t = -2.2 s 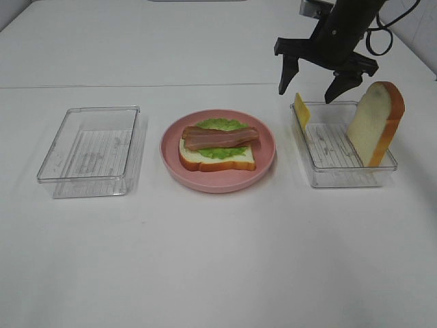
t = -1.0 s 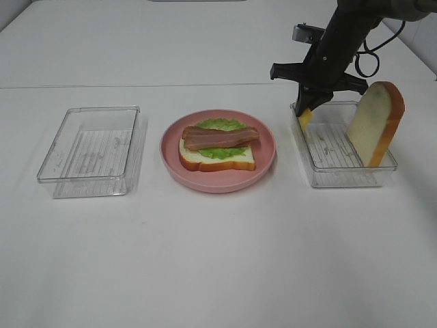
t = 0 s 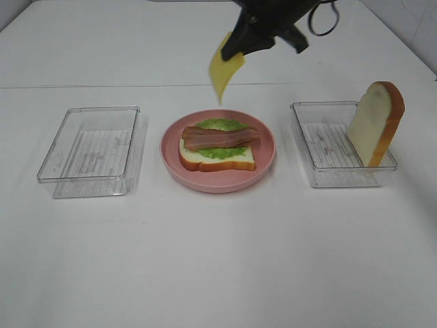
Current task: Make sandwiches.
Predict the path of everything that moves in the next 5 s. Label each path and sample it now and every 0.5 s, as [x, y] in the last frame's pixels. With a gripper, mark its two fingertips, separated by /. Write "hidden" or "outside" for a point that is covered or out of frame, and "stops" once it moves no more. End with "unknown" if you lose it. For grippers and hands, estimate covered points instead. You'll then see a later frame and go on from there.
yellow cheese slice: [225, 67] [182, 111] [204, 126] [217, 131] [221, 136] stops
black robot gripper: [224, 59]/[228, 55] [182, 103]/[186, 101] [210, 120]/[214, 117] [224, 124]/[228, 122] [206, 98]/[255, 105] [268, 42]/[333, 36] [325, 19]/[391, 19] [374, 34]/[436, 41] [363, 87]/[427, 99] [357, 116]/[410, 124] [366, 117]/[402, 117]

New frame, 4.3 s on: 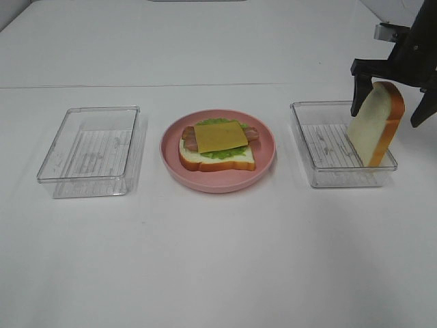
white bread slice: [376, 124] [376, 124] [376, 125] [387, 102] [383, 63] [318, 67] [244, 87] [220, 107] [213, 121] [214, 130] [216, 131]
black robot gripper: [354, 115]/[414, 126] [363, 116]/[405, 120] [372, 117]/[396, 113] [384, 93]/[406, 87] [382, 53]/[402, 52] [320, 57]/[341, 62] [249, 76]/[269, 83] [225, 96]/[244, 104] [219, 109]/[237, 117] [219, 119]/[239, 126] [221, 111]/[245, 124]

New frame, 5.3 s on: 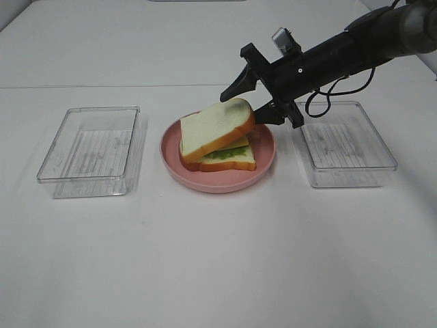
black robot gripper: [222, 100]/[249, 120] [232, 95]/[261, 117] [281, 85]/[306, 106] [354, 70]/[371, 89] [428, 55]/[436, 72] outside outside outside outside outside outside

